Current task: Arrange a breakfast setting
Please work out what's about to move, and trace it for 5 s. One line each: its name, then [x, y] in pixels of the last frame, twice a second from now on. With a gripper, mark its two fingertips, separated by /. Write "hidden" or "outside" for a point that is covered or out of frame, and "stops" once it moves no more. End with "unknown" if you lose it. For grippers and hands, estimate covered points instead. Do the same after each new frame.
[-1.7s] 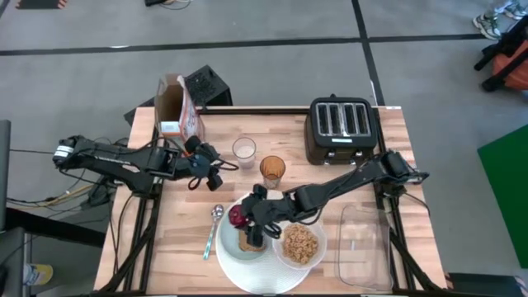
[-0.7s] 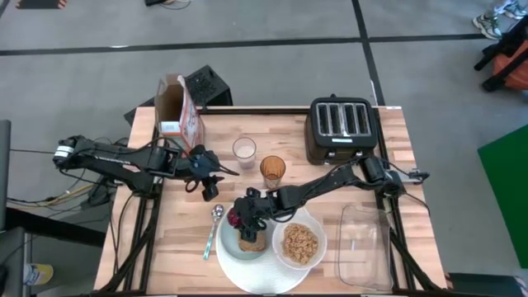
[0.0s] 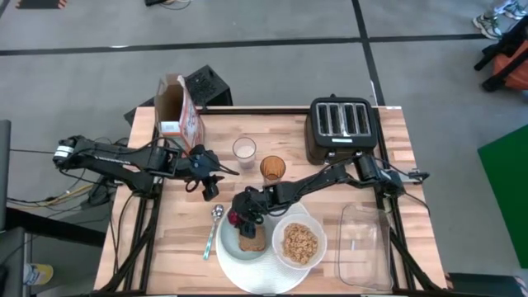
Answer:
dark red fruit: [235, 219] [235, 219] [234, 220] [231, 224] [230, 232] stops
robot's left gripper: [222, 170]/[224, 176] [222, 170]/[224, 176] [222, 170]/[224, 176] [222, 170]/[224, 176] [219, 166]/[221, 172] [208, 159]/[209, 165] [184, 151]/[185, 158] [185, 170]/[183, 176] [188, 174]/[185, 181] [197, 188]/[194, 195] [200, 196]/[196, 203]
robot's right gripper: [234, 228]/[237, 211] [235, 228]/[238, 210] [236, 231]/[238, 213] [240, 229]/[242, 212] [246, 215]/[244, 194] [271, 208]/[266, 184] [317, 189]/[316, 159] [340, 200]/[342, 171] [330, 232]/[326, 206] [330, 241]/[322, 217] [336, 241]/[325, 219]

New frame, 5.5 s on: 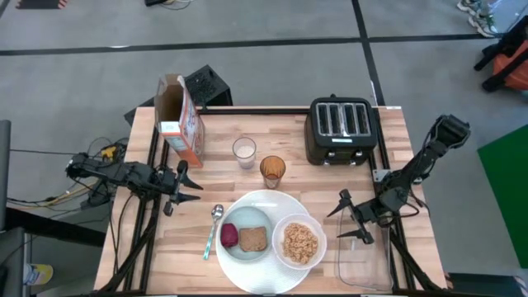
robot's right gripper: [337, 238]/[326, 217] [333, 236]/[324, 215] [331, 234]/[323, 214] [332, 233]/[324, 213] [330, 216]/[325, 196] [332, 197]/[329, 178] [334, 174]/[334, 157] stops

